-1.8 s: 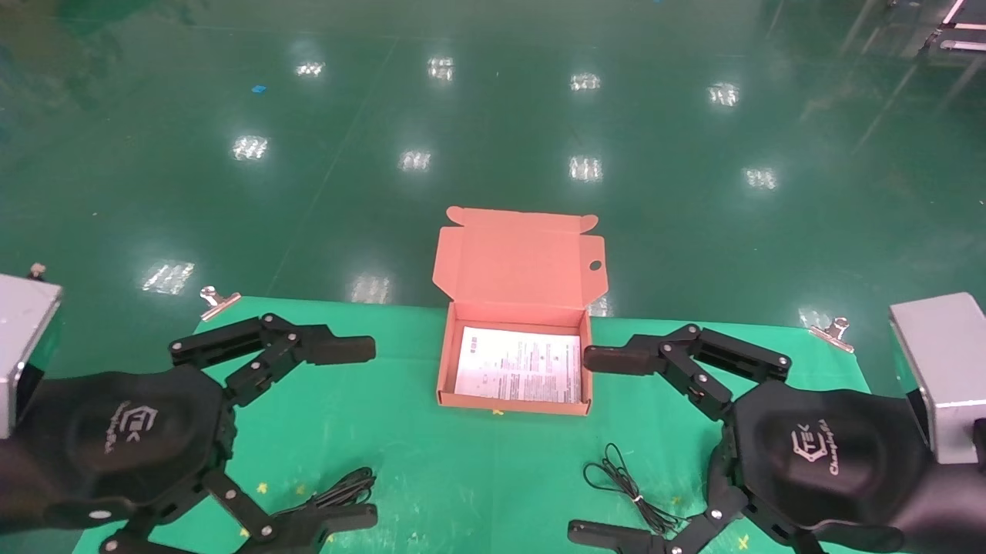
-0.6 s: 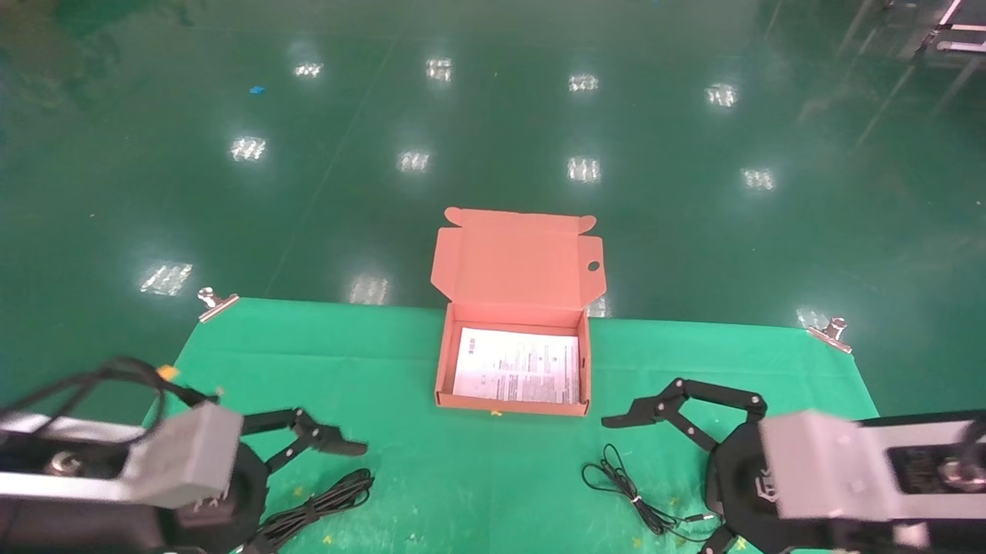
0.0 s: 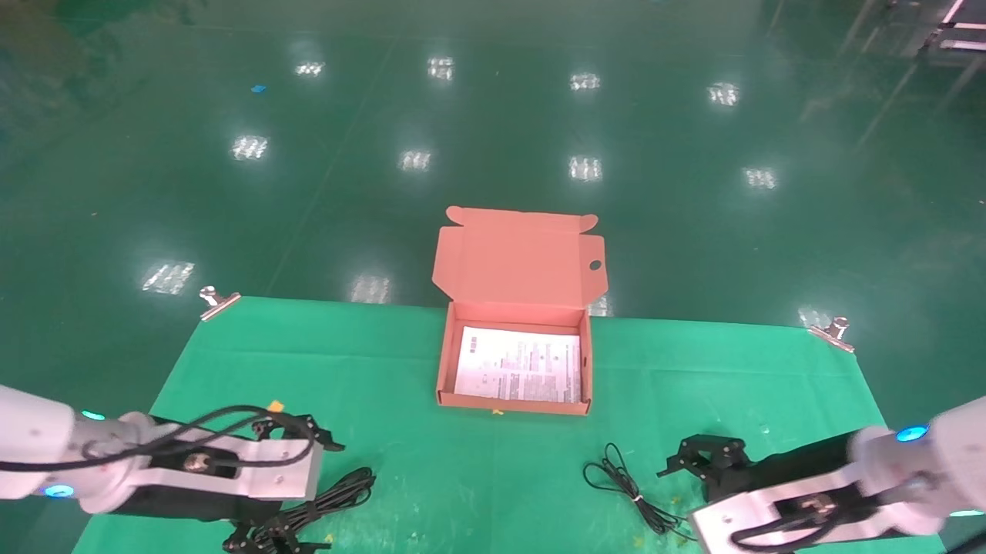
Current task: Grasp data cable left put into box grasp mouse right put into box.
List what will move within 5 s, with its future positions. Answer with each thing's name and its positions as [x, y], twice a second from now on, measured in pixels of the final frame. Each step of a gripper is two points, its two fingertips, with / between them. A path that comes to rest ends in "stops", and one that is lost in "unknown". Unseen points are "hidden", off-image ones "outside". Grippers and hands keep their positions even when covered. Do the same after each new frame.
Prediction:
bundled black data cable: [310, 512] [310, 512] [310, 512] [310, 512] [310, 511] [310, 509] [299, 475] [271, 391] [262, 311] [324, 241] [367, 198]
black wired mouse: [729, 468] [729, 468] [729, 468] [729, 468] [729, 468] [729, 468] [718, 445] [691, 388] [652, 331] [558, 281] [494, 249]
robot's left gripper: [324, 550]/[339, 471] [304, 539]/[312, 472] [312, 549]/[309, 486] [309, 546]/[303, 486] [309, 543]/[303, 487] [311, 535]/[307, 496] [303, 525]/[302, 510] [240, 461]/[241, 451] [279, 302]/[279, 293] [355, 223]/[354, 214] [356, 219]/[355, 210]
robot's right gripper: outside/[665, 489] outside/[679, 498] outside/[664, 493] [648, 547]/[643, 484] [646, 544]/[641, 486] [643, 534]/[640, 495] [646, 516]/[645, 503] [681, 410]/[681, 405] [625, 220]/[626, 216] [515, 133]/[517, 129] [480, 157]/[481, 153]

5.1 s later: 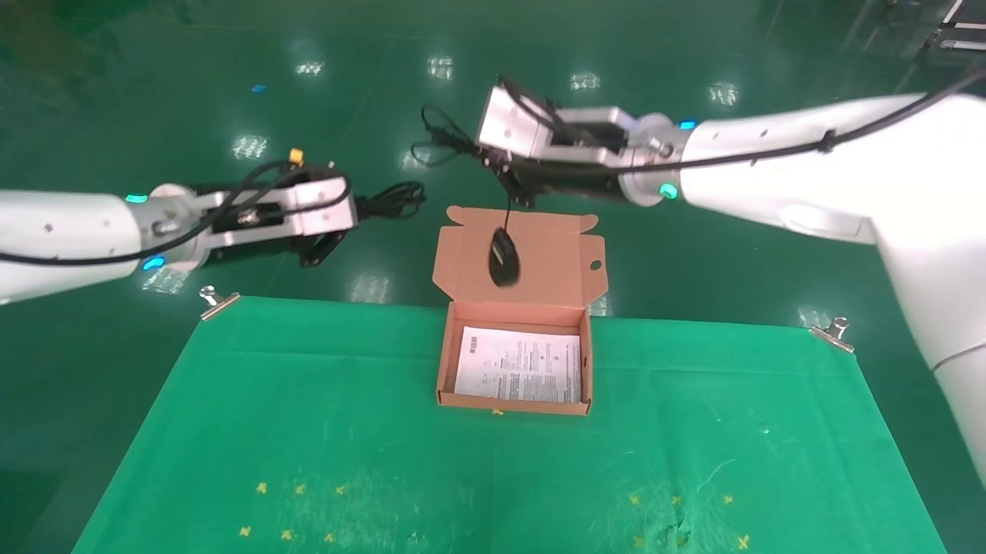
bundled black data cable: [359, 211] [303, 259] [300, 260] [316, 264] [361, 276] [449, 302] [511, 319] [524, 322] [523, 329] stops
black wired mouse: [504, 257] [502, 319] [491, 356] [507, 366] [517, 374] [520, 378] stops
robot's left gripper: [348, 229]/[346, 221] [300, 269]/[299, 261] [296, 272]/[295, 263] [298, 273]/[297, 264] [353, 286]/[353, 278] [447, 312]/[448, 305] [500, 319]/[501, 312] [510, 322]/[512, 314] [507, 307]/[511, 289] [494, 241]/[496, 198] [480, 302]/[466, 243]
robot's right gripper: [480, 171]/[481, 166] [477, 242]/[478, 238] [483, 281]/[484, 278] [495, 302]/[496, 298] [511, 306]/[514, 296] [588, 287]/[599, 256] [642, 299]/[664, 248] [659, 309]/[684, 251] [659, 303]/[685, 245] [674, 292]/[698, 231] [638, 353]/[662, 291]

